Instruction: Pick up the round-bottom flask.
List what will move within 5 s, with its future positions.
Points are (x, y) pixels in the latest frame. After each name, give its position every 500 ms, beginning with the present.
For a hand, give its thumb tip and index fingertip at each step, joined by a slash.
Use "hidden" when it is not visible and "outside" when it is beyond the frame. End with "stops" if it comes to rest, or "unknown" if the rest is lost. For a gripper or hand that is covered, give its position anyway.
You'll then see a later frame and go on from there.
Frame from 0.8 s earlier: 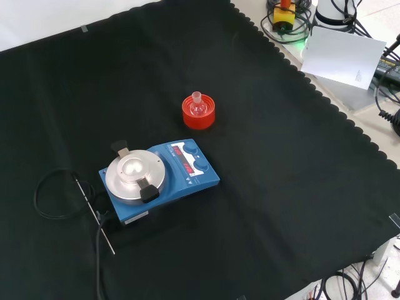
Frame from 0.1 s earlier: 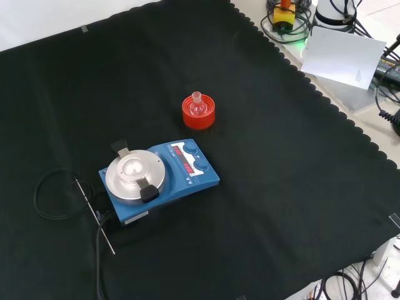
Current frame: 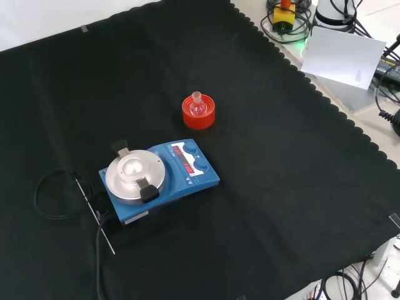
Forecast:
white five-fingered robot hand: outside outside outside (195, 23)/(154, 14) (200, 54)/(159, 44) (206, 70)/(167, 64) (211, 84)/(176, 80) (212, 91)/(185, 86) (211, 99)/(180, 97) (209, 101)/(178, 99) (207, 102)/(180, 100)

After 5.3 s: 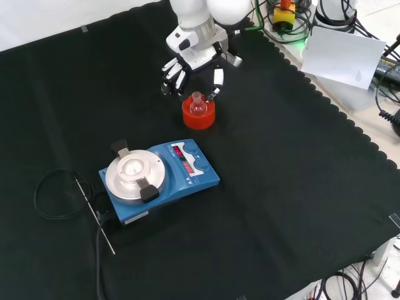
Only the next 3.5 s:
round-bottom glass flask: (198, 106) (198, 106) (198, 105) (198, 105) (198, 105) (198, 105) (195, 99) (194, 93)
white five-fingered robot hand: (207, 102)/(182, 101) (205, 102)/(182, 101) (204, 102)/(182, 101) (203, 101)/(182, 101) (204, 101)/(183, 101) (205, 102)/(189, 101) (204, 96)/(188, 95) (203, 90)/(187, 89)

